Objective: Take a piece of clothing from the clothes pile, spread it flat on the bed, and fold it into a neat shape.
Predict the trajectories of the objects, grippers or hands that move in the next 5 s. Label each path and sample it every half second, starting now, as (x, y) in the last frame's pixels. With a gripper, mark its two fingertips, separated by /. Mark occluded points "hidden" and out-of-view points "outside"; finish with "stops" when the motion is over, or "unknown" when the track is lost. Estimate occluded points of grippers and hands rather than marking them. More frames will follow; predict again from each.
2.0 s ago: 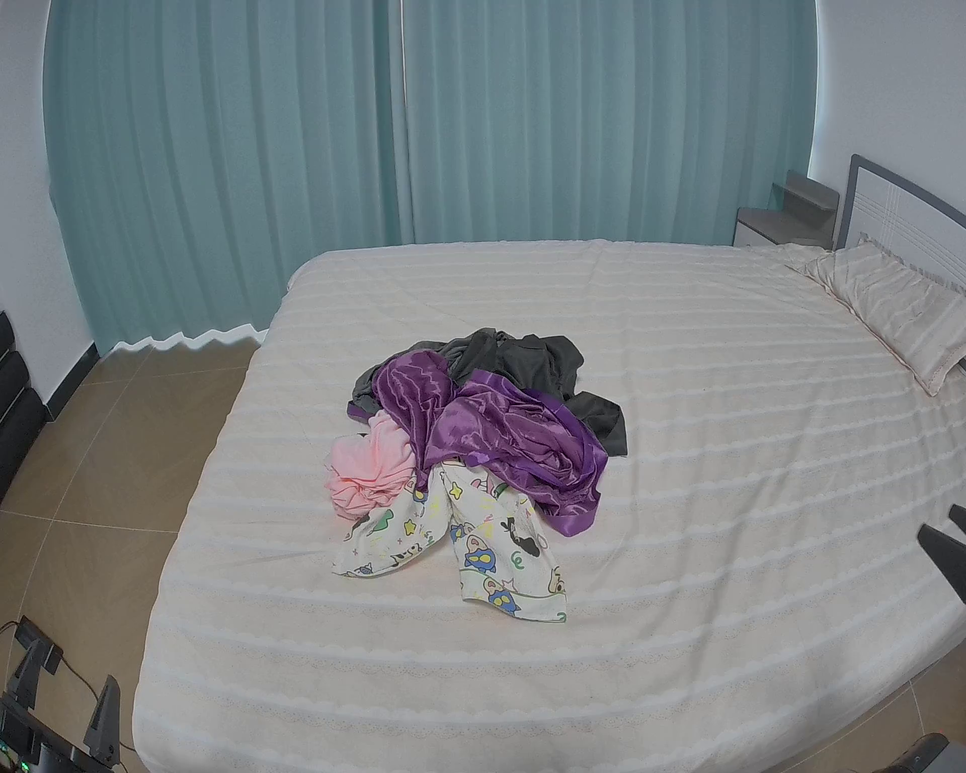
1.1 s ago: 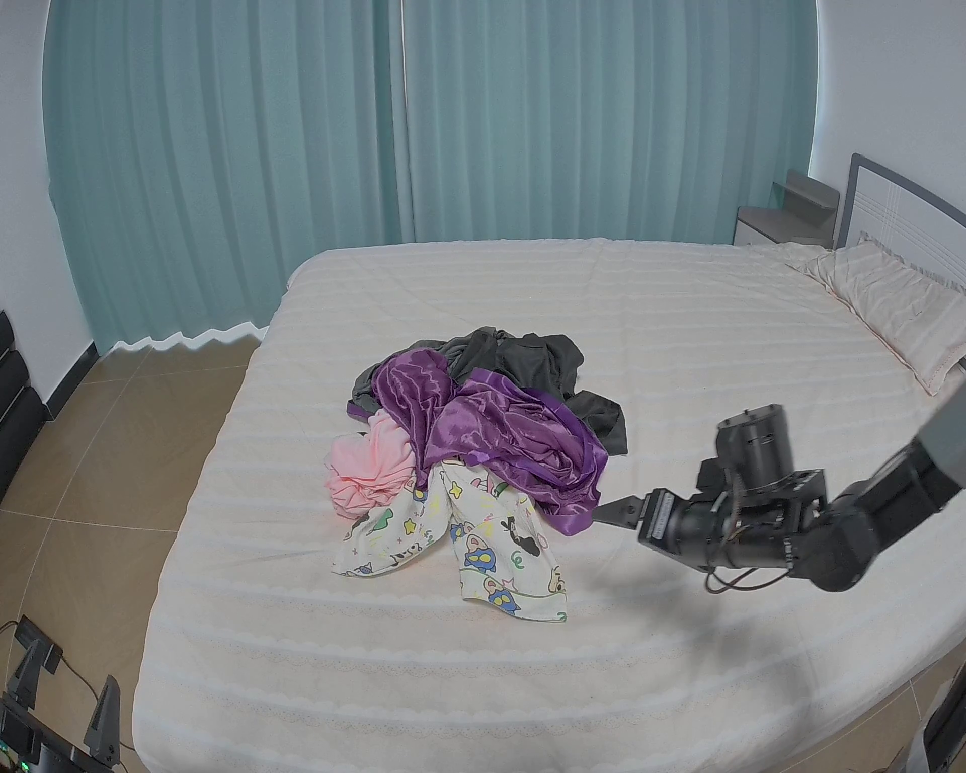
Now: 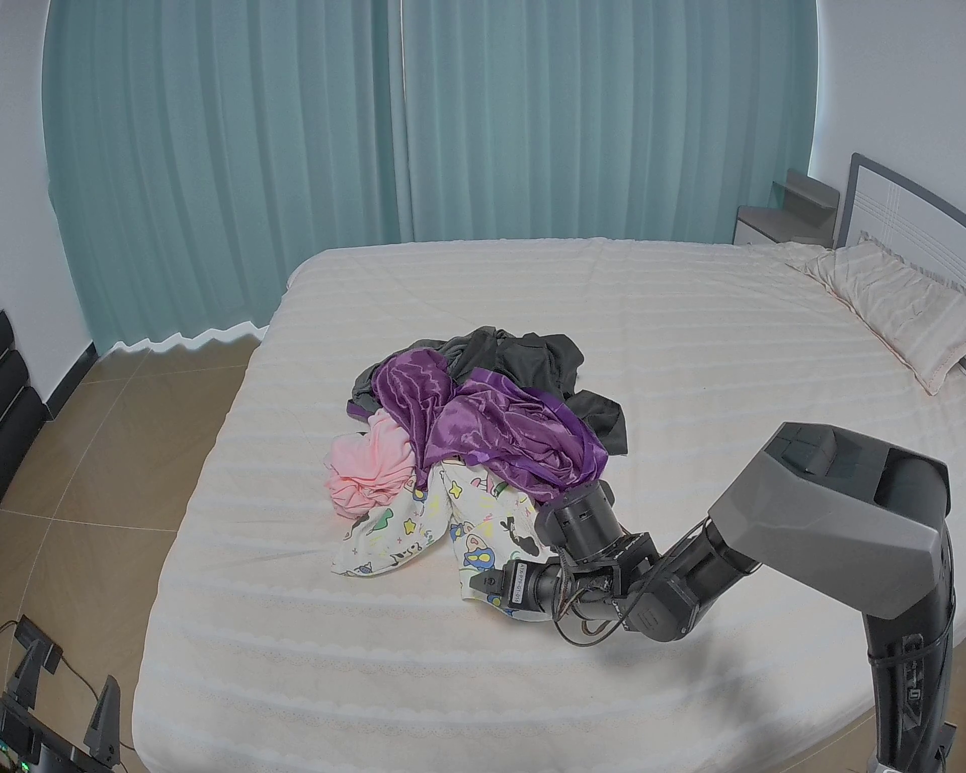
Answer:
white cartoon-print pajama shirt: (466, 533) (461, 534) (475, 547) (503, 569) (510, 572) (510, 572) (510, 572) (510, 572) (509, 572) (511, 569) (504, 553)
robot's right gripper: (477, 580)/(545, 592) (496, 590)/(503, 591) (531, 618)/(535, 618) (624, 689)/(627, 688) (557, 696)/(620, 668) (527, 705)/(596, 679) (562, 701)/(635, 683) (522, 694)/(598, 680) (508, 680)/(585, 668) (568, 681)/(573, 680) (608, 651)/(613, 651)

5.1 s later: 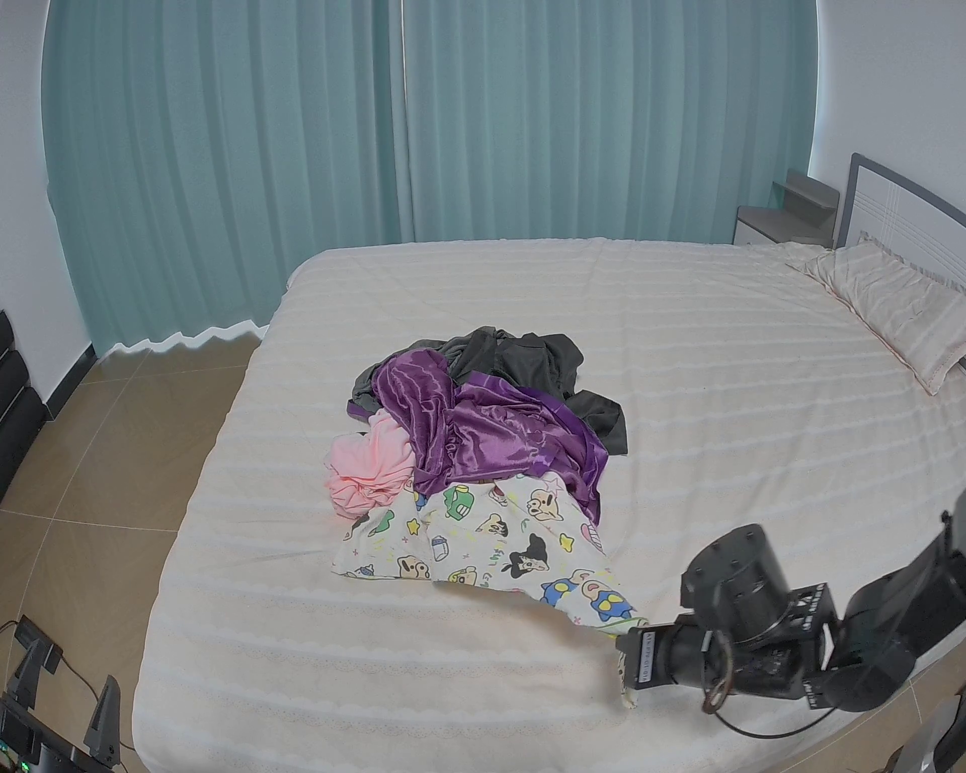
white cartoon-print pajama shirt: (503, 550) (572, 562) (605, 571) (606, 570) (606, 567) (610, 560) (614, 556) (606, 528) (583, 489) (545, 563) (537, 585)
robot's left gripper: (43, 643)/(111, 678) (25, 620)/(90, 660) (105, 543)/(170, 617) (299, 572)/(367, 633) (397, 577)/(464, 622) (413, 569)/(477, 606) (440, 571)/(450, 574) (405, 480)/(408, 479) (405, 317)/(409, 314) (397, 460)/(401, 458) (424, 506)/(428, 504)
robot's right gripper: (620, 641)/(624, 641) (710, 564)/(713, 563) (750, 548)/(753, 547) (747, 545)/(749, 543) (739, 532)/(742, 530) (737, 513)/(740, 512) (747, 501)/(749, 500) (725, 438)/(728, 440) (696, 263)/(699, 268) (657, 475)/(659, 476) (647, 514)/(649, 515)

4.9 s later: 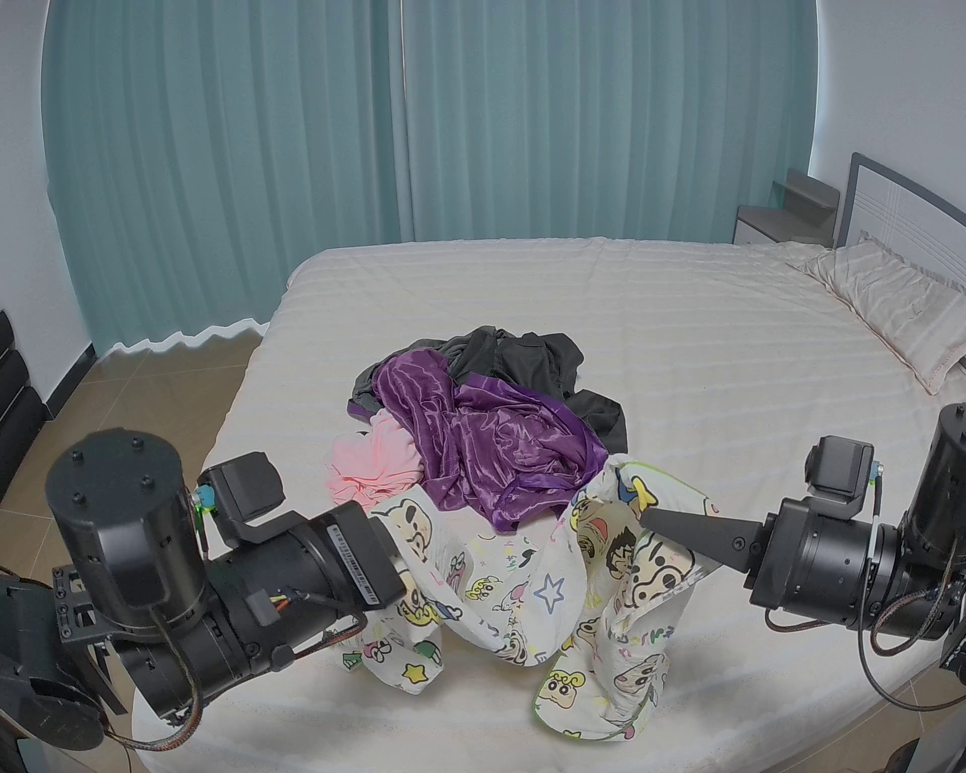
white cartoon-print pajama shirt: (534, 589) (547, 570) (551, 562) (546, 560) (533, 556) (522, 554) (517, 558) (520, 563) (526, 568) (533, 572) (554, 577)
robot's left gripper: (422, 506)/(426, 504) (420, 500)/(424, 498) (424, 483)/(428, 481) (424, 485)/(427, 482) (424, 481)/(427, 478) (426, 461)/(429, 458) (427, 464)/(430, 462) (427, 465)/(431, 463) (427, 465)/(431, 463) (413, 452)/(416, 449) (380, 466)/(383, 464)
robot's right gripper: (646, 517)/(648, 518) (698, 488)/(700, 489) (701, 490)/(703, 491) (702, 485)/(704, 487) (708, 475)/(711, 476) (717, 459)/(719, 460) (719, 457)/(721, 459) (719, 458)/(720, 459) (721, 455)/(723, 457) (733, 445)/(735, 446) (784, 444)/(784, 445)

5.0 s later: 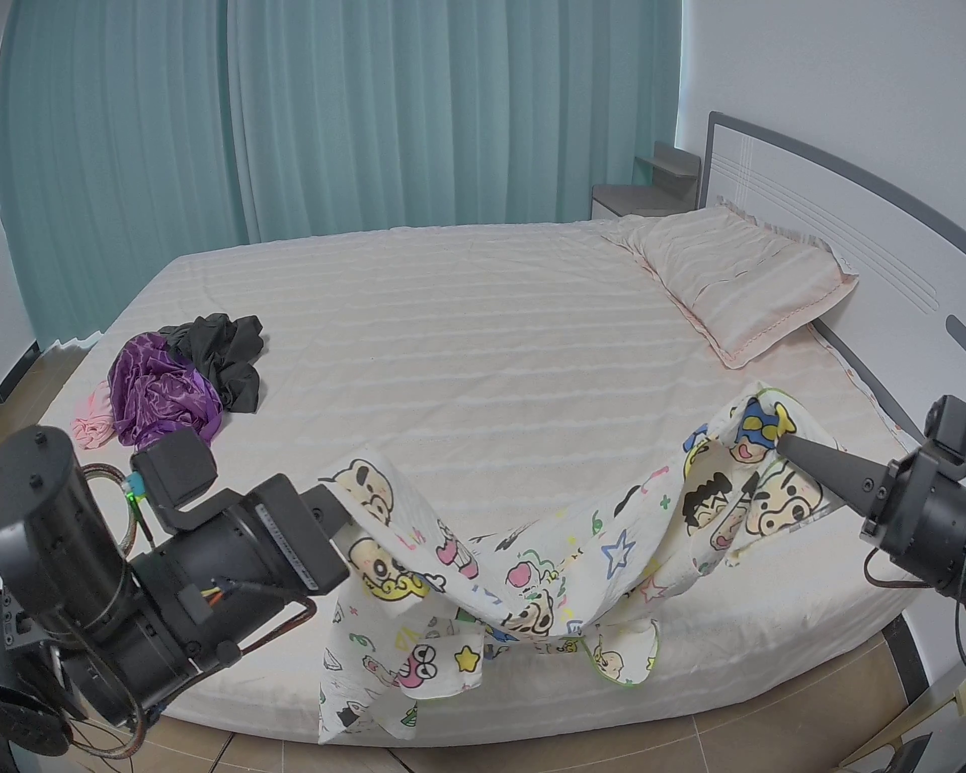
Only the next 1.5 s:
white cartoon-print pajama shirt: (554, 577) (566, 577) (555, 540) (545, 503)
robot's left gripper: (380, 466)/(383, 464) (287, 432)/(290, 430) (230, 401)/(233, 399) (272, 389)/(275, 387)
robot's right gripper: (784, 444)/(784, 445) (885, 422)/(882, 421) (887, 328)/(885, 329) (820, 277)/(820, 280)

